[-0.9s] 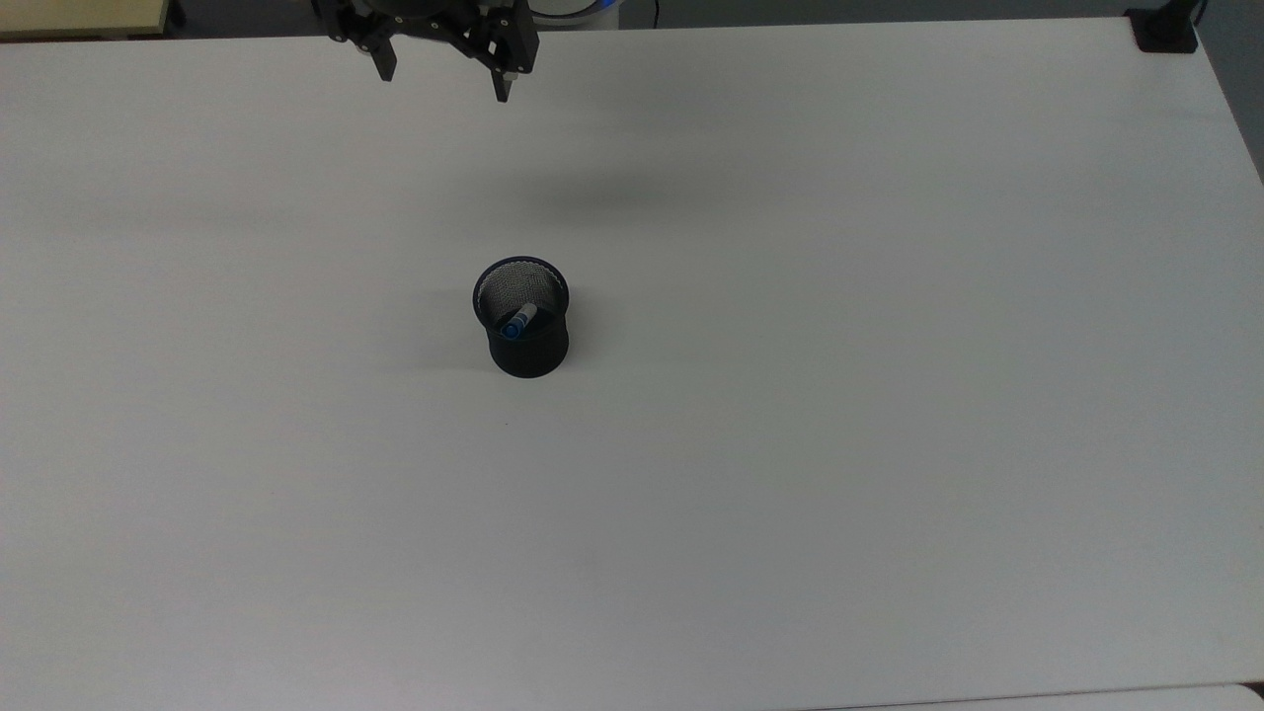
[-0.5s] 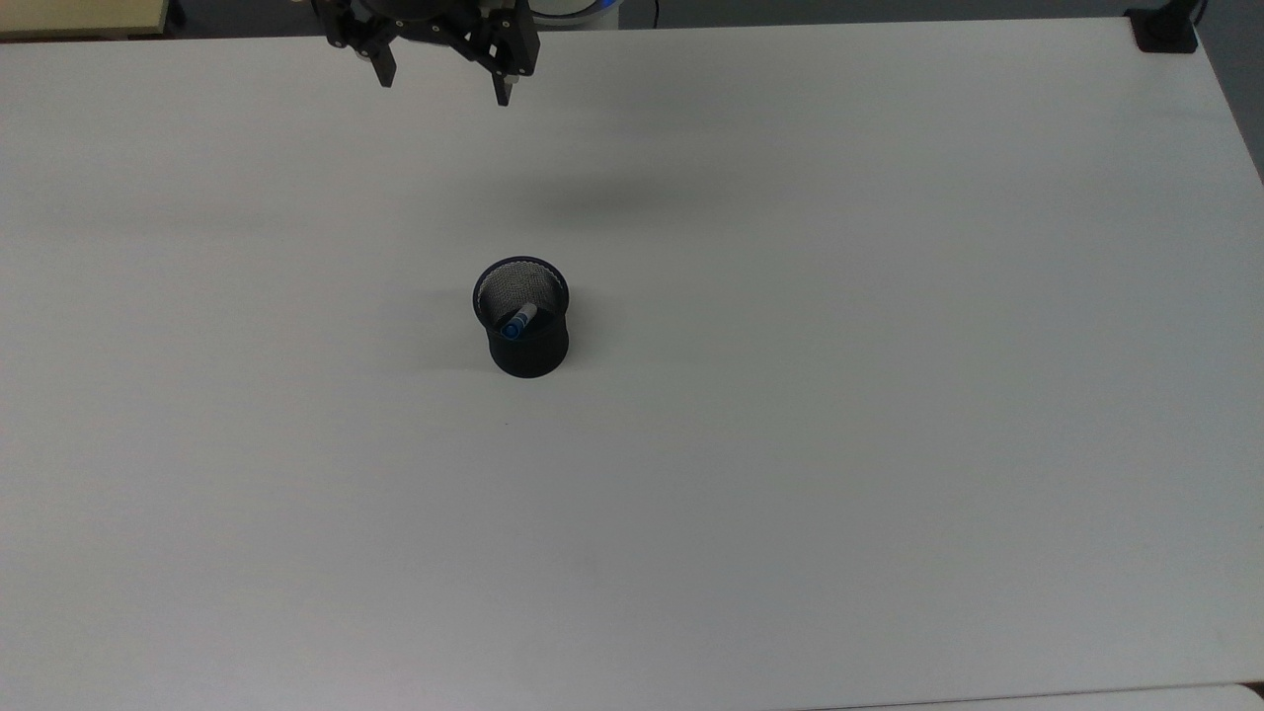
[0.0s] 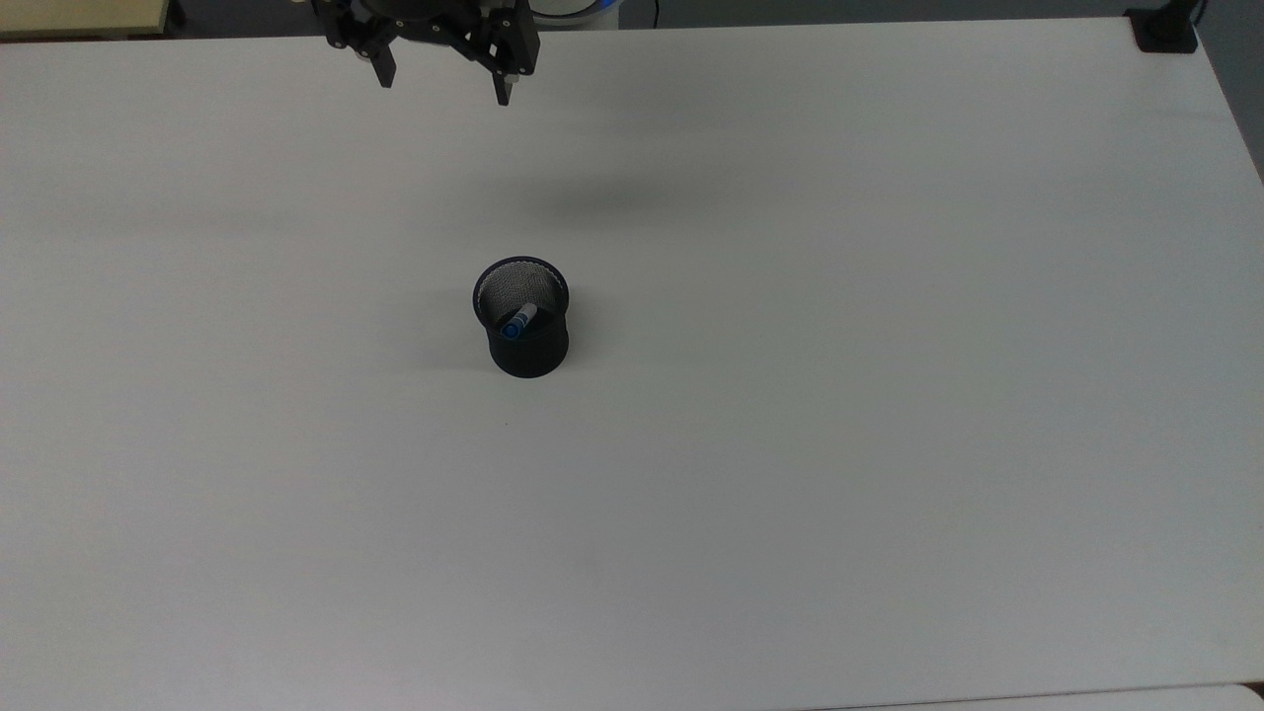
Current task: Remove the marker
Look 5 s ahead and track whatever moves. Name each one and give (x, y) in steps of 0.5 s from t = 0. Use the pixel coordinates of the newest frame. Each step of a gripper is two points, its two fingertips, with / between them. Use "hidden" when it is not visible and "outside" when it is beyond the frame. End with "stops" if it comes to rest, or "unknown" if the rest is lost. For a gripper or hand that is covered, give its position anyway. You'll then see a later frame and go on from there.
blue and white marker: (523, 318) (523, 318) (523, 318) (523, 318) (523, 318) (523, 318) (523, 316) (523, 311) (517, 295) (498, 262) (606, 203)
gripper: (397, 80)/(501, 96) (399, 84)/(504, 98) (426, 135)/(531, 144) (463, 233)/(564, 239) (463, 293)/(557, 300) (480, 335)/(549, 340) (505, 344)/(528, 346) (505, 341)/(524, 342) (503, 318)/(524, 320) (487, 288)/(510, 289) (596, 226)/(618, 225)

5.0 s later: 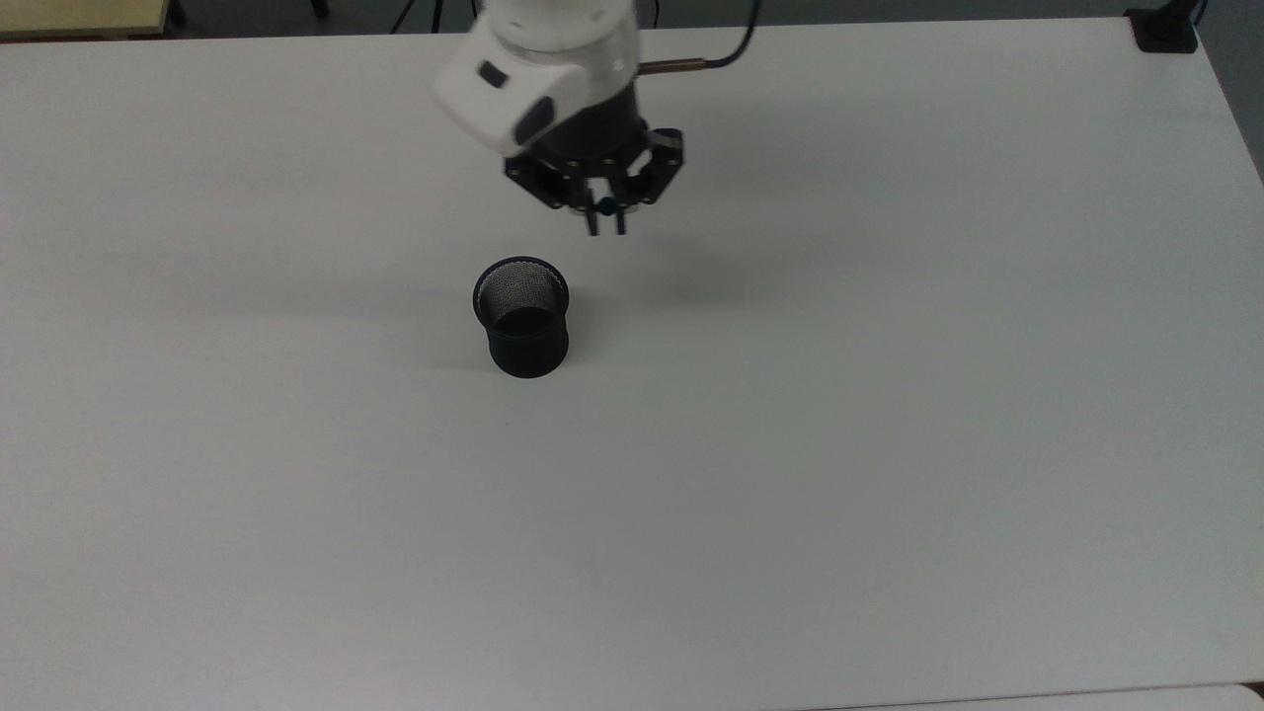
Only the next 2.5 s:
blue and white marker: (606, 203) hidden (721, 229) hidden hidden (719, 227)
gripper: (591, 226)/(613, 225) (709, 250)/(728, 247) (735, 265)/(753, 262) (696, 281)/(764, 269) (628, 244)/(724, 240) (481, 87)/(589, 95)

